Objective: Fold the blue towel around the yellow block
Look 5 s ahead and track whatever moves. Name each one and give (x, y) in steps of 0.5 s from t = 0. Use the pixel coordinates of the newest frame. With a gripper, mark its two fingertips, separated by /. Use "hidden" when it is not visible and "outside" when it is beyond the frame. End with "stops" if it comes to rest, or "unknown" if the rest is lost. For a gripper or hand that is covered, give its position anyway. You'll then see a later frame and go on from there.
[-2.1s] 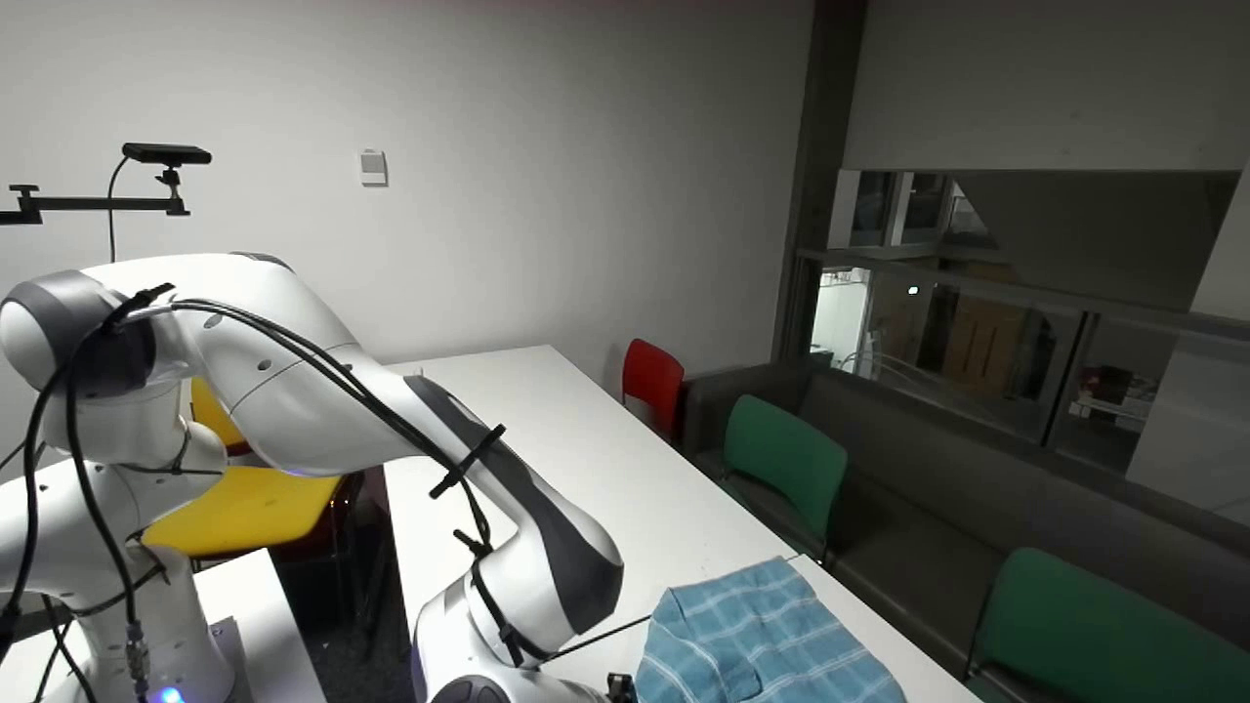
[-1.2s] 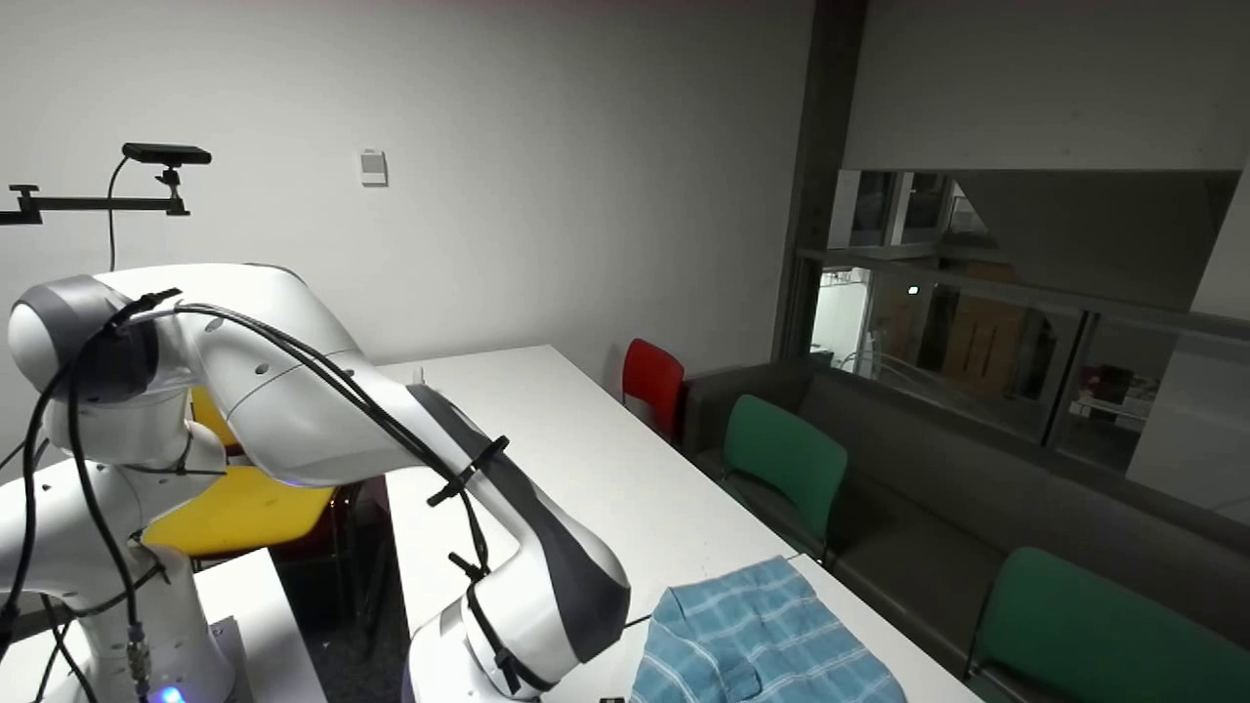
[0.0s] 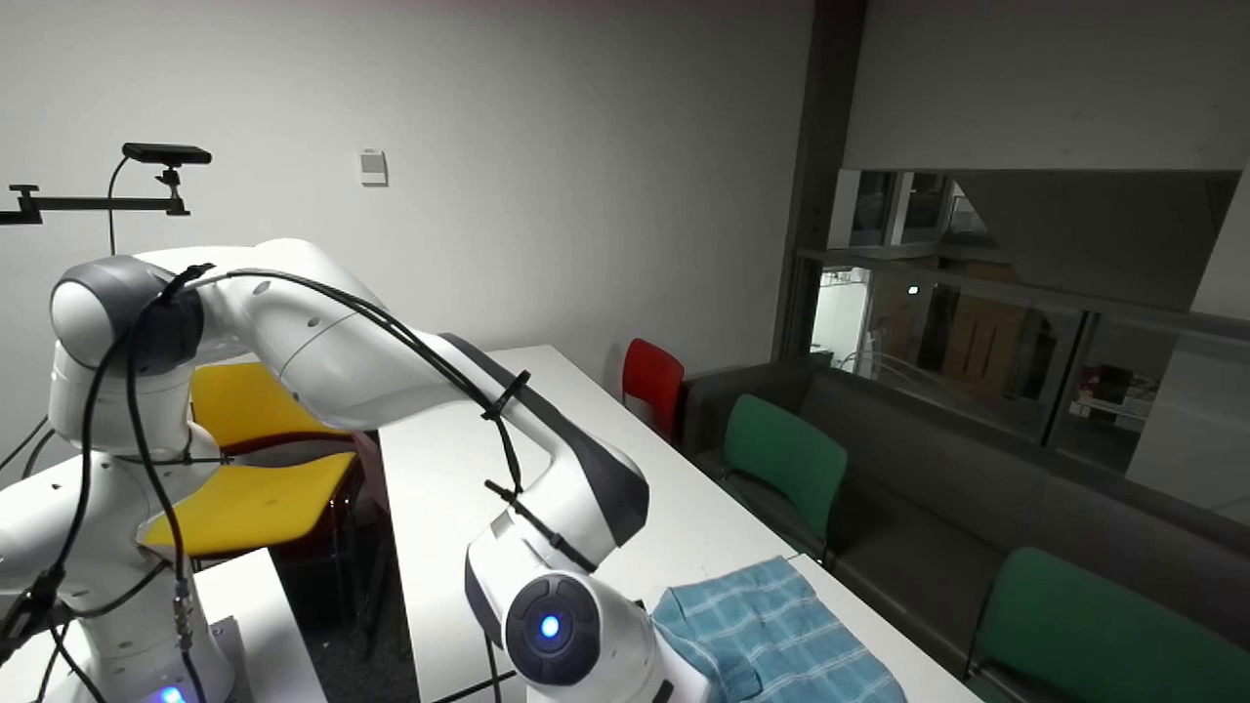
gripper: (659, 679)/(657, 671) (666, 629)/(664, 622) (686, 587)/(684, 581) (688, 582)/(686, 576) (684, 589)/(682, 582) (698, 600)/(696, 594) (698, 602)/(696, 595) (697, 603)/(696, 596) (704, 596)/(702, 590) (719, 582)/(717, 576) (722, 584)/(720, 579)

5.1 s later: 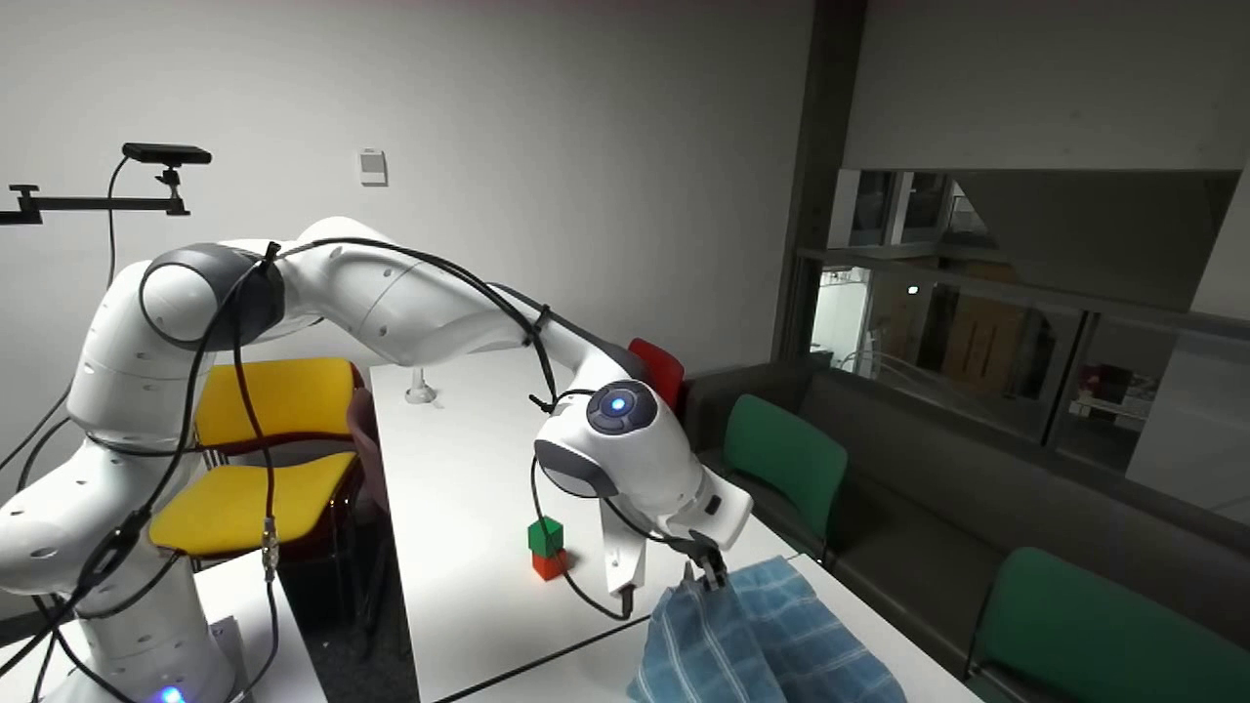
gripper: (722, 582)/(721, 577) (726, 554)/(724, 549) (732, 540)/(722, 522) (739, 548)/(715, 506) (761, 544)/(734, 499) (791, 582)/(758, 533) (814, 634)/(776, 580) (817, 672)/(778, 613) (793, 670)/(756, 610) (783, 699)/(749, 634) outside/(735, 667)

